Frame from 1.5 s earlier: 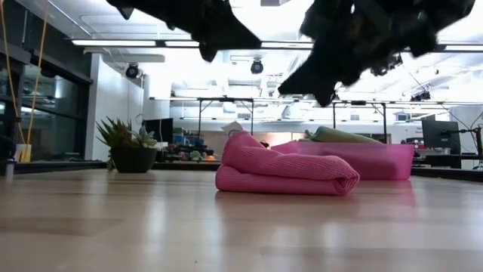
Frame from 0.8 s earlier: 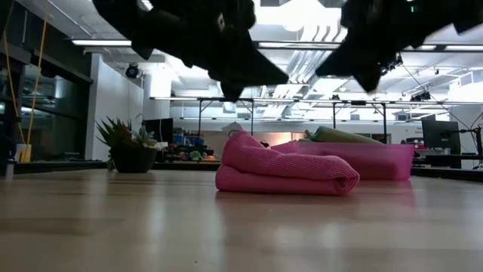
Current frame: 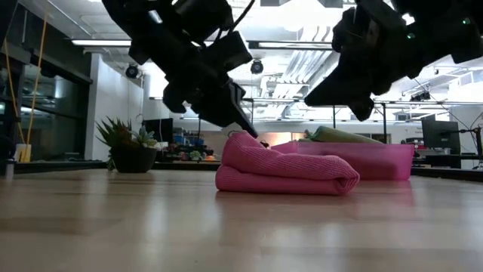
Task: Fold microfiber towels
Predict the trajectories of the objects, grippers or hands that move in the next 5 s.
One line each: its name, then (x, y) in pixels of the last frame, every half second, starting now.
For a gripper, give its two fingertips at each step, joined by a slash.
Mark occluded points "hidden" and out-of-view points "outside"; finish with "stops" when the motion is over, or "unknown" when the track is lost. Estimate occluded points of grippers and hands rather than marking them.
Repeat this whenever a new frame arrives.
pink microfiber towel: (282, 169) (282, 169) (282, 169) (245, 171) (239, 170) stops
robot's left gripper: (256, 136)/(256, 136) (266, 115)/(266, 115) (267, 144)/(267, 144) (216, 163)/(216, 163) (190, 119)/(190, 119) (168, 131)/(168, 131) stops
robot's right gripper: (305, 102)/(305, 102) (297, 143)/(297, 143) (299, 144)/(299, 144) (308, 155)/(308, 155) (317, 106)/(317, 106) (312, 115)/(321, 129) (309, 109)/(335, 145) (304, 112)/(330, 146) (303, 112)/(329, 146) stops

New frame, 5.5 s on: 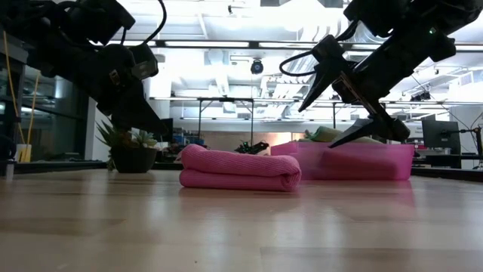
pink microfiber towel: (239, 170) (239, 170) (239, 170) (239, 170) (237, 170) (233, 170) (230, 171) (222, 170) (223, 170) (232, 171) (232, 171)
robot's left gripper: (166, 133)/(166, 133) (166, 133)/(166, 133) (167, 134)/(167, 134) (167, 134)/(167, 134) (167, 134)/(167, 134) (165, 135)/(165, 135) (138, 148)/(138, 148) (128, 179)/(128, 179) (157, 184)/(157, 184) (173, 183)/(173, 183) (168, 184)/(168, 184)
robot's right gripper: (299, 113)/(327, 146) (295, 114)/(322, 145) (275, 122)/(299, 154) (268, 147)/(293, 179) (268, 148)/(293, 183) (255, 130)/(285, 172) (260, 127)/(301, 174) (250, 137)/(283, 173) (246, 131)/(277, 168) (251, 117)/(289, 164) (248, 135)/(280, 170)

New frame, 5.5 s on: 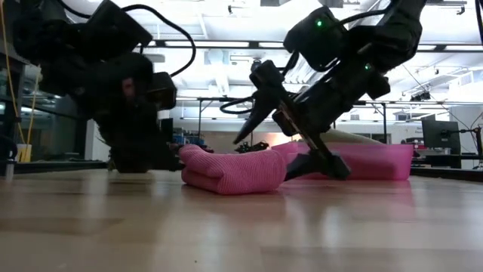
pink microfiber towel: (232, 171) (248, 169) (263, 166) (260, 144) (314, 80) (315, 104) (300, 133) (300, 145) stops
robot's left gripper: (176, 171)/(176, 171) (215, 193)/(215, 193) (222, 191)/(222, 191) (210, 154)/(210, 154) (179, 22)/(179, 22) (174, 14)/(174, 14) (179, 24)/(179, 24) (179, 24)/(179, 24) (178, 28)/(178, 28) stops
robot's right gripper: (236, 146)/(267, 184) (230, 141)/(261, 183) (233, 140)/(258, 175) (247, 138)/(249, 140) (316, 73)/(316, 73) (320, 96)/(321, 96) (304, 141)/(304, 141) (306, 152)/(306, 152) (304, 135)/(311, 139) (299, 105)/(311, 115) (290, 125)/(291, 126)

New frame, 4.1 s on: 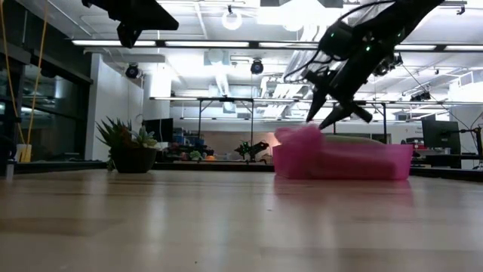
robot's left gripper: (178, 28)/(178, 28) (178, 28)/(178, 28) (178, 29)/(178, 29) (178, 29)/(178, 29) (178, 29)/(178, 29) (173, 4)/(173, 4) outside (147, 16)/(147, 16) (122, 44)/(122, 44) (117, 53)/(117, 53) (109, 51)/(109, 51)
robot's right gripper: (308, 124)/(317, 131) (291, 94)/(300, 104) (290, 134)/(290, 135) (291, 142)/(291, 142) (286, 120)/(286, 120) outside outside outside outside outside (327, 6)/(327, 6)

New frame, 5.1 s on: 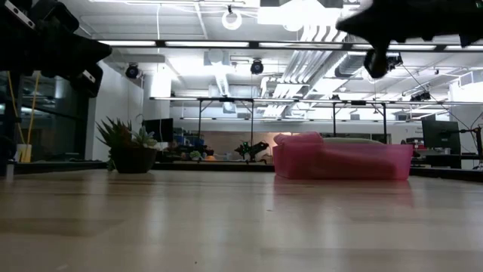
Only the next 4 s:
robot's right gripper: (334, 23)/(334, 23) (378, 31)/(378, 32) (381, 70)/(381, 70) stops

